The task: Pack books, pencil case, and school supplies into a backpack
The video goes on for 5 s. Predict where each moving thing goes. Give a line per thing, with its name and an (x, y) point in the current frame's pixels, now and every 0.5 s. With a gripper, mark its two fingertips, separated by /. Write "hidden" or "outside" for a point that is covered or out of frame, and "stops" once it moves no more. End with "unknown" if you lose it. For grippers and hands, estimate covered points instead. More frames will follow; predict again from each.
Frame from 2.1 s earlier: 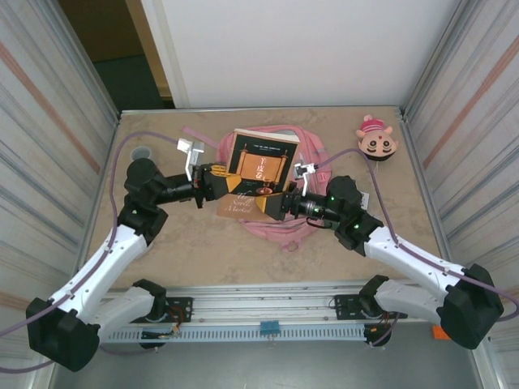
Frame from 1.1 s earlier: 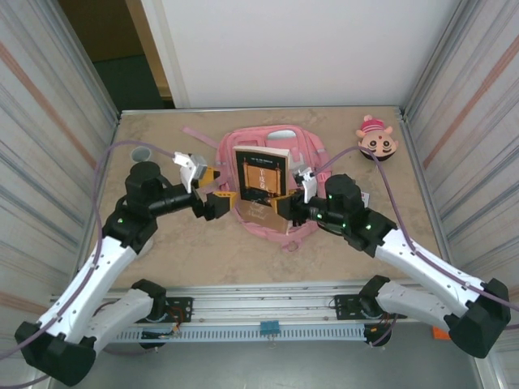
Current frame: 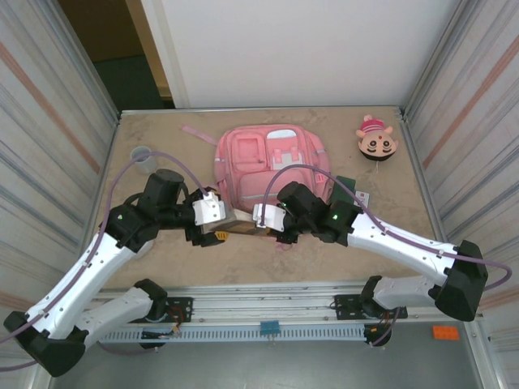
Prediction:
black and orange book: (241, 224) (241, 227) (249, 221) (262, 210) (269, 206) (271, 202) (281, 196) (305, 188) (325, 181) (332, 184) (336, 186)
robot's left gripper: (222, 202)/(227, 232) (228, 212)/(230, 240) (229, 225)/(230, 229) (236, 205)/(237, 208) (244, 202)/(244, 207) (244, 200)/(245, 209) (245, 203)/(245, 206) (241, 189)/(247, 206) (256, 196)/(265, 220) (274, 186)/(278, 210) (274, 199)/(275, 203)
robot's right gripper: (267, 224)/(267, 220) (258, 229)/(258, 224) (272, 224)/(282, 199) (301, 215)/(321, 195) (291, 216)/(293, 210) (295, 210)/(296, 207) (293, 208)/(298, 196) (303, 192)/(304, 191) (335, 187)/(337, 188) (344, 189)/(347, 190) (344, 189)/(347, 190)

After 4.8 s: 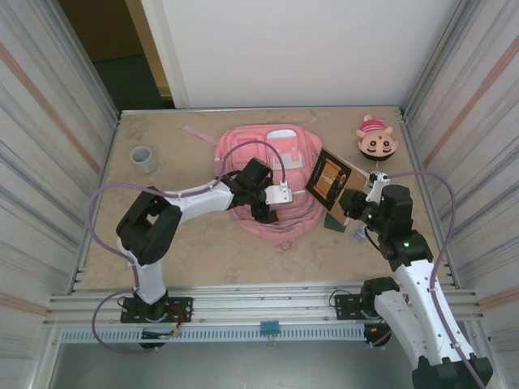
black and orange book: (337, 186) (336, 186) (328, 177) (320, 185) (311, 194) (297, 196) (276, 190) (259, 186) hidden hidden hidden
pink backpack: (272, 182) (259, 183) (230, 194) stops
robot's left gripper: (274, 191)/(277, 213) (262, 203)/(262, 204) (246, 210)/(247, 211) (241, 203)/(241, 203) (239, 183)/(240, 183) (240, 175)/(241, 175) (238, 170)/(238, 170) (239, 168)/(240, 168) (238, 167)/(238, 167) stops
robot's right gripper: (344, 189)/(347, 190) (342, 189)/(346, 190) (336, 179)/(339, 180) (343, 182)/(346, 183) (334, 194)/(336, 196) (306, 203)/(308, 206) (284, 199)/(285, 202) (261, 185)/(262, 188) (242, 182)/(243, 184) (241, 182)/(247, 196) (263, 187)/(277, 207)

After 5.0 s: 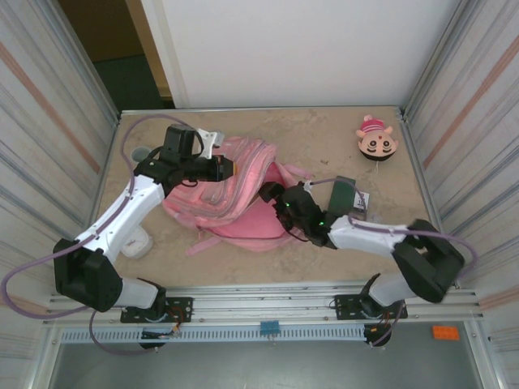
pink backpack: (234, 194) (230, 194) (226, 193) (222, 192) (222, 191) (221, 188) (228, 178) stops
robot's left gripper: (233, 167)/(234, 167) (242, 195)/(243, 195) (244, 202)/(249, 203) (208, 171)/(226, 171) (195, 196)/(211, 191) (195, 199)/(210, 196) (189, 188)/(202, 190) (205, 215)/(217, 218) (200, 222)/(214, 223) (213, 218)/(213, 219) (229, 214)/(229, 215)
robot's right gripper: (264, 187)/(277, 207) (305, 182)/(326, 196) (303, 188)/(328, 197) (269, 204)/(289, 181) (263, 237)/(257, 211) (258, 219)/(258, 218) (268, 172)/(268, 171) (269, 171)/(269, 170) (266, 171)/(266, 170) (265, 169)/(266, 168) (264, 176)/(264, 176)

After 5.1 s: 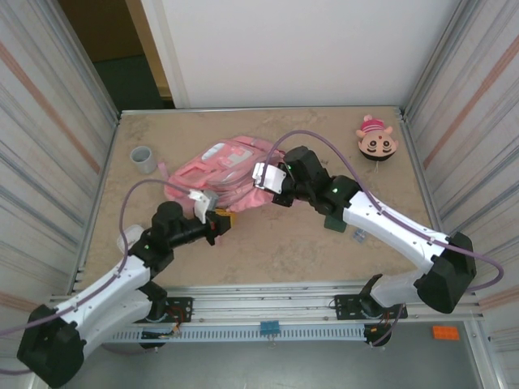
pink backpack: (227, 176) (232, 179) (239, 181) (245, 182) (253, 182) (257, 183) (259, 185) (255, 193) (256, 196) stops
robot's left gripper: (235, 214)/(236, 214) (247, 209)/(255, 225) (228, 201)/(237, 225) (235, 194)/(245, 223) (239, 187)/(249, 217) (241, 189)/(244, 222) (246, 200)/(246, 203) (252, 217)/(253, 220) (258, 218)/(259, 220) stops
robot's right gripper: (265, 179)/(265, 178) (272, 188)/(272, 187) (278, 201)/(278, 200) (281, 199)/(281, 199) (281, 202)/(281, 202) (280, 206)/(280, 205) (283, 201)/(283, 200) (291, 199)/(302, 185) (271, 226)/(284, 223) (262, 217)/(276, 217) (273, 212)/(277, 212)

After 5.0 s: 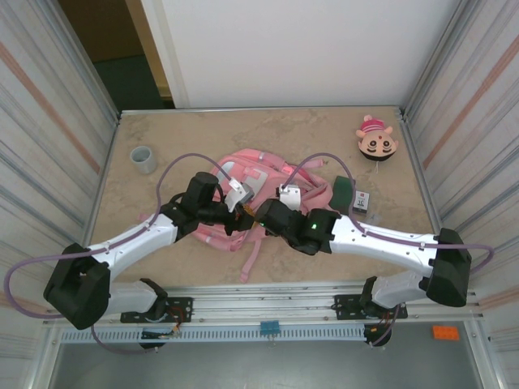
pink backpack: (258, 199) (254, 196) (242, 194) (239, 197) (248, 187) (248, 185) (248, 185) (246, 185) stops
robot's left gripper: (259, 217)/(260, 219) (250, 216)/(251, 218) (225, 212)/(241, 222) (202, 230)/(220, 225) (202, 193)/(218, 184) (196, 211)/(207, 198) (211, 228)/(216, 217) (203, 213)/(203, 213) (190, 209)/(203, 201) (218, 206)/(225, 224) (240, 223)/(239, 234)
robot's right gripper: (273, 212)/(277, 212) (284, 209)/(285, 209) (285, 222)/(286, 221) (279, 233)/(279, 233) (254, 237)/(254, 237) (231, 230)/(232, 230) (231, 232)/(231, 232) (242, 229)/(242, 229) (256, 233)/(256, 233) (251, 231)/(251, 231) (249, 233)/(249, 233)

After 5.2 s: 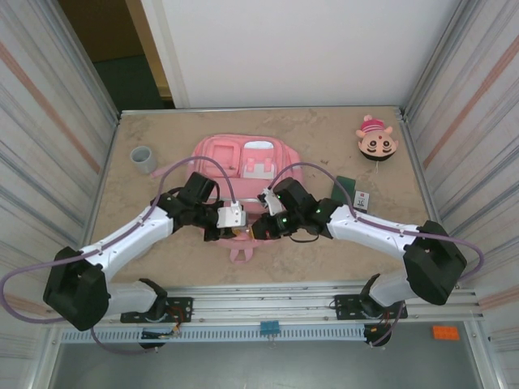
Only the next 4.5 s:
robot's left gripper: (239, 226)/(239, 231) (231, 221)/(231, 227) (229, 218)/(230, 241) (226, 202)/(230, 227) (231, 209)/(231, 211) (230, 185)/(230, 185) (235, 188)/(236, 189) (238, 179)/(250, 205) (249, 198)/(249, 198) (246, 194)/(246, 195)
robot's right gripper: (250, 232)/(250, 232) (264, 226)/(264, 226) (258, 234)/(264, 234) (255, 224)/(266, 226) (254, 222)/(265, 223) (269, 202)/(286, 210) (260, 194)/(273, 203) (262, 194)/(264, 195) (262, 195)/(268, 200) (265, 231)/(282, 228)

